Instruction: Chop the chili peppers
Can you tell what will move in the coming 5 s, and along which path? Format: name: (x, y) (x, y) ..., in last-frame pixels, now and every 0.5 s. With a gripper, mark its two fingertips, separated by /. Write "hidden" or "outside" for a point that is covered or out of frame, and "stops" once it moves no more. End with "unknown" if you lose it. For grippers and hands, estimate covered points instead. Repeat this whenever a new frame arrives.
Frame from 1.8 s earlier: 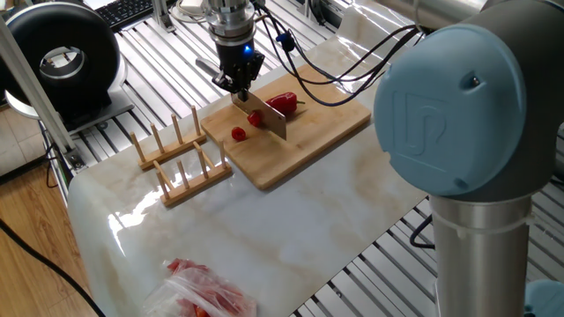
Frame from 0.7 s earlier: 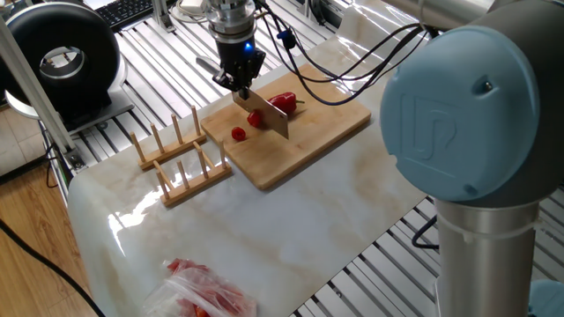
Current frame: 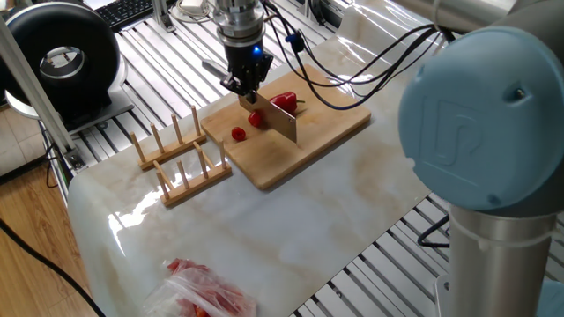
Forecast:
steel cleaver: (256, 106) (259, 111) (261, 114) (261, 114) (256, 114) (251, 113) (247, 112) (247, 107) (247, 100) (251, 91) (253, 85)
red chili slice: (256, 118) (257, 119) (257, 120) (257, 120) (251, 122) (244, 123) (238, 125) (242, 125) (247, 126) stops
gripper: (253, 101)/(253, 101) (256, 106)/(256, 105) (257, 109)/(258, 109) (256, 111)/(257, 110) (249, 109)/(250, 109) (245, 110)/(245, 110) (243, 108)/(243, 107) (241, 107)/(242, 107) (241, 101)/(242, 101) (247, 84)/(248, 84) (248, 80)/(249, 79)

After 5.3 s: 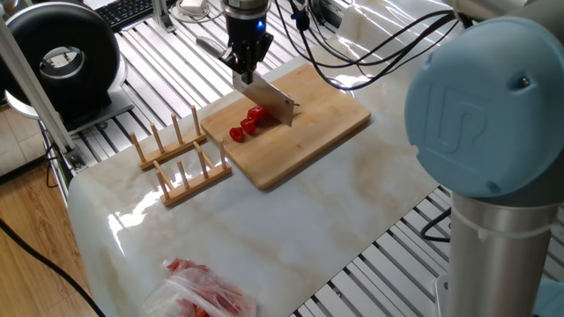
steel cleaver: (252, 86) (251, 89) (256, 91) (258, 93) (261, 94) (263, 96) (264, 99) (264, 101) (264, 102) stops
gripper: (246, 82)/(247, 81) (246, 84)/(247, 84) (250, 87)/(251, 86) (253, 90)/(254, 90) (255, 91)/(255, 91) (259, 91)/(259, 91) (260, 94)/(260, 93) (259, 95)/(260, 94) (257, 95)/(257, 94) (253, 96)/(254, 96) (251, 96)/(252, 96)

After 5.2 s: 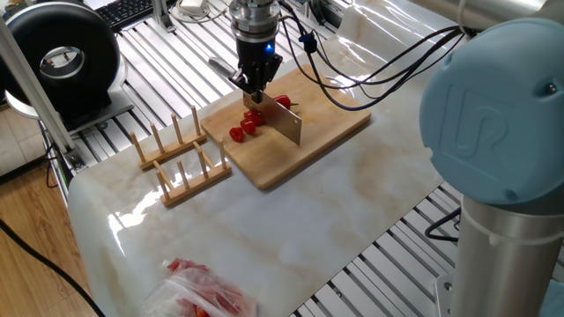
gripper: (250, 96)/(250, 95) (247, 95)/(248, 94) (251, 96)/(251, 96) (258, 100)/(259, 100) (259, 104)/(260, 104) (258, 107)/(259, 107) (258, 108)/(258, 108) (257, 106)/(257, 106) (255, 104)/(255, 104) stops

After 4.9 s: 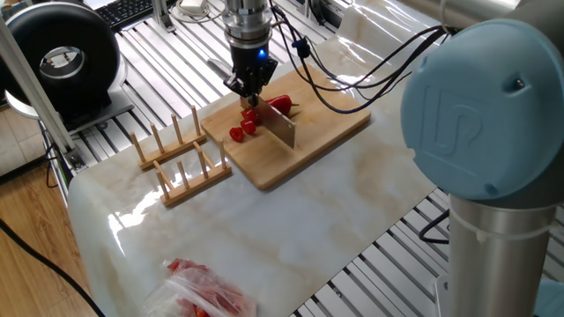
steel cleaver: (257, 109) (255, 106) (250, 105) (247, 100) (256, 87) (261, 83) (260, 85) (259, 85) (257, 85) stops
gripper: (254, 104)/(255, 104) (253, 101)/(254, 100) (247, 101)/(247, 100) (243, 95)/(243, 95) (252, 83)/(252, 83) (258, 78)/(258, 78) (256, 80)/(257, 79) stops

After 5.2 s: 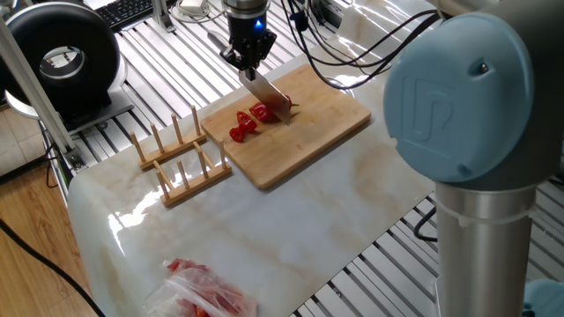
steel cleaver: (254, 83) (254, 84) (255, 88) (256, 90) (256, 91) (257, 93) stops
gripper: (251, 78)/(251, 78) (251, 80)/(252, 80) (253, 84)/(253, 84) (254, 86)/(254, 86) (252, 87)/(253, 86) (251, 88)/(251, 88) (250, 89)/(251, 88) (249, 90)/(250, 90) stops

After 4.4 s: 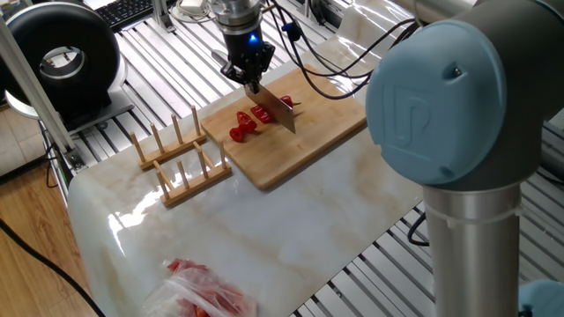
red chili pepper with stem: (272, 108) (272, 108) (272, 108) (272, 108) (272, 108) (273, 108) (274, 109) (275, 111) (278, 109) (283, 104) (285, 102)

